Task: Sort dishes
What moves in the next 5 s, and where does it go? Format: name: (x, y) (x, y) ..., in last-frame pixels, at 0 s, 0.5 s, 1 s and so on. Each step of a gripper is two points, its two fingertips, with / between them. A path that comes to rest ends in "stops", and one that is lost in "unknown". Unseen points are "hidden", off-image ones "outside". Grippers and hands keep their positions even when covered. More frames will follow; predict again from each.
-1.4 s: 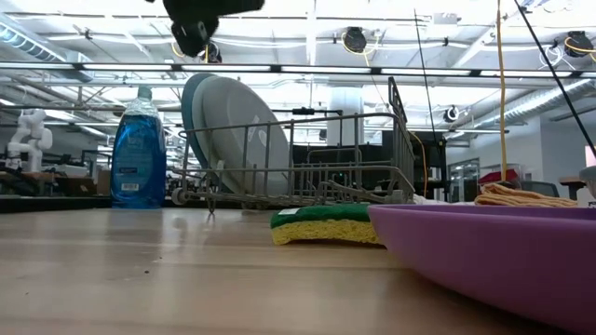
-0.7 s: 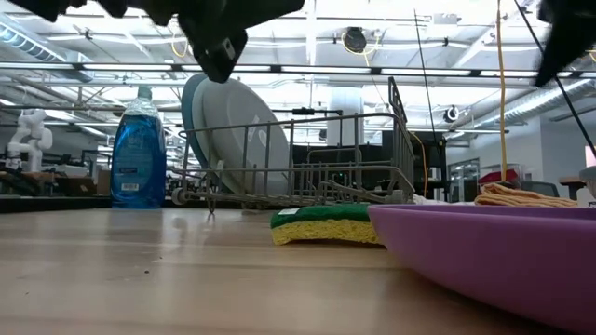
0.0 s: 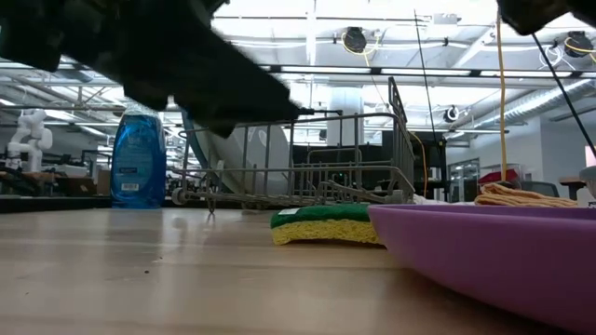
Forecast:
small pale green plate: (590, 181) (590, 181) (590, 181) (590, 181) (590, 181) (590, 181) (589, 181) (568, 128) (533, 41) (450, 14) (354, 2)
robot's left gripper: (295, 111)/(283, 96) (303, 144)/(296, 136) (306, 145)/(300, 138) (305, 146)/(300, 137) (299, 151)/(293, 142) (300, 150)/(295, 141) stops
robot's right gripper: outside (573, 131)/(549, 137) outside outside outside/(588, 170) outside/(576, 201) outside/(581, 203) outside (485, 85)/(485, 85) outside outside

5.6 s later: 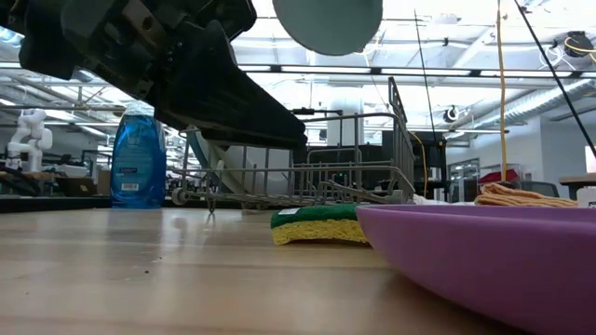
small pale green plate: (328, 6) (352, 35) (349, 42) (333, 30) (331, 15) (350, 6) (351, 20) (355, 6) (353, 0) (340, 0) (318, 9)
robot's left gripper: (303, 144)/(300, 136) (328, 62)/(325, 45) outside outside outside outside outside outside outside outside (268, 15)/(265, 17)
robot's right gripper: outside outside (387, 16)/(387, 16) outside outside outside (314, 33)/(314, 33) (311, 17)/(311, 17) (310, 7)/(310, 7) (309, 11)/(306, 17) outside

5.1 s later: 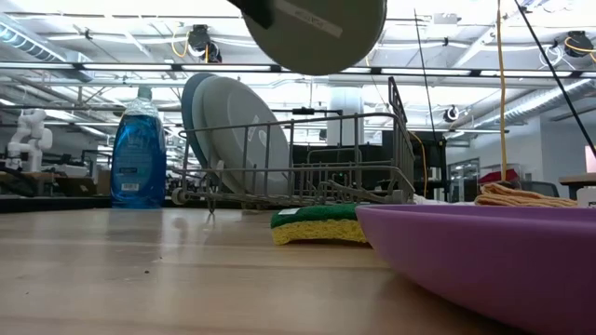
small pale green plate: (313, 11) (319, 33) (317, 58) (311, 86) (306, 110) (307, 120) (308, 140) (308, 148) (306, 151) (315, 151) (315, 151)
robot's left gripper: (271, 22)/(269, 24) (309, 34)/(309, 33) (314, 53)/(316, 51) (305, 93)/(307, 91) (303, 102)/(305, 100) (304, 121)/(306, 120) (305, 141)/(308, 140) (306, 149)/(309, 148) (303, 149)/(310, 147) (299, 140)/(318, 133) (294, 87)/(311, 78)

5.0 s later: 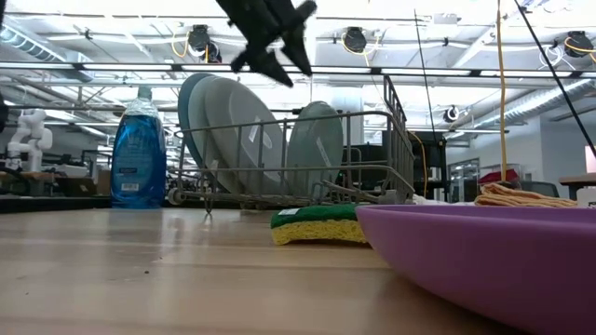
purple plate: (537, 264) (537, 264) (537, 264) (543, 252) (549, 237) (553, 204) (549, 114) hidden hidden hidden hidden
green and yellow sponge: (344, 224) (344, 224) (344, 224) (338, 224) (332, 224) (327, 223) stops
robot's left gripper: (294, 87)/(311, 78) (310, 10)/outside (303, 90)/(257, 97) (380, 166)/(302, 228) (437, 217)/(376, 274) (437, 280)/(435, 283) (460, 127)/(460, 127) outside outside outside outside
robot's right gripper: outside outside outside outside outside outside outside outside outside outside (331, 69)/(331, 69)

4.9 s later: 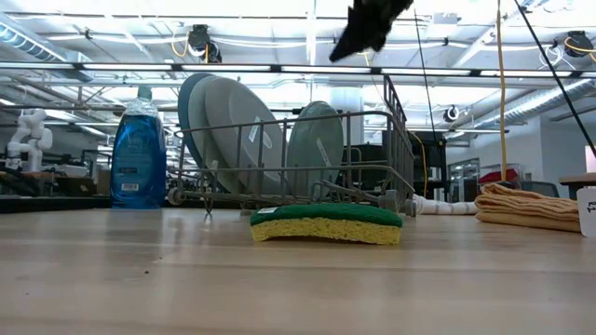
small pale green plate: (315, 151) (313, 151) (301, 152) stops
purple plate: hidden hidden hidden hidden (288, 0) (313, 36) (327, 93) (329, 118) (329, 129) stops
robot's left gripper: outside outside outside outside outside outside (324, 44)/(324, 44) (327, 65)/(327, 65) (325, 79)/(325, 79) (323, 86)/(323, 86) (322, 89)/(323, 86)
robot's right gripper: (328, 58)/(328, 58) (334, 103)/(334, 103) (307, 128)/(307, 128) (300, 105)/(300, 105) (332, 60)/(332, 60) outside outside outside outside outside (345, 22)/(345, 23)

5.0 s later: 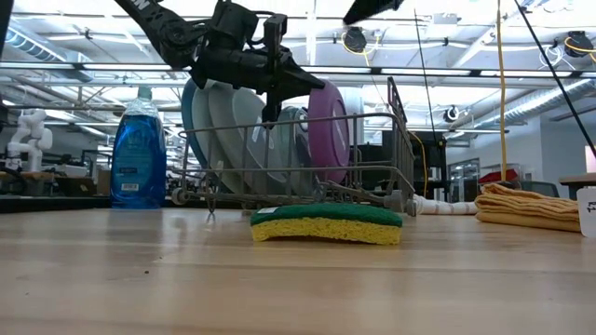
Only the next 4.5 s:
small pale green plate: (300, 153) (300, 153) (295, 153) (291, 152) (291, 149) (289, 148) (288, 148) (290, 148) (297, 148) (301, 148)
purple plate: (329, 133) (329, 133) (325, 141) (318, 137) (307, 116) (302, 106) (313, 109) (327, 109) (329, 116) (328, 121)
grey wire dish rack: (298, 160) (298, 160) (300, 158) (300, 156) (295, 154) (290, 153) stops
large blue plate: (222, 133) (222, 133) (220, 133) (217, 133) (209, 131) (203, 130) stops
large pale green plate: (234, 136) (234, 136) (233, 135) (230, 135) (222, 134) (216, 133) stops
large grey plate: (249, 139) (249, 139) (247, 138) (243, 137) (237, 135) (233, 134) stops
robot's left gripper: (322, 89)/(323, 86) (322, 88)/(323, 85) (321, 95)/(322, 92) (315, 66)/(315, 63) (305, 43)/(305, 36) (310, 51)/(311, 42) (312, 41)/(312, 40) (324, 59)/(324, 58) (325, 61)/(325, 60) (324, 64)/(324, 63)
robot's right gripper: (345, 22)/(345, 23) (323, 74)/(323, 74) (319, 106)/(319, 106) (324, 109)/(324, 109) (326, 112)/(326, 112) (323, 109)/(323, 109) (336, 70)/(336, 70) (337, 44)/(337, 44) stops

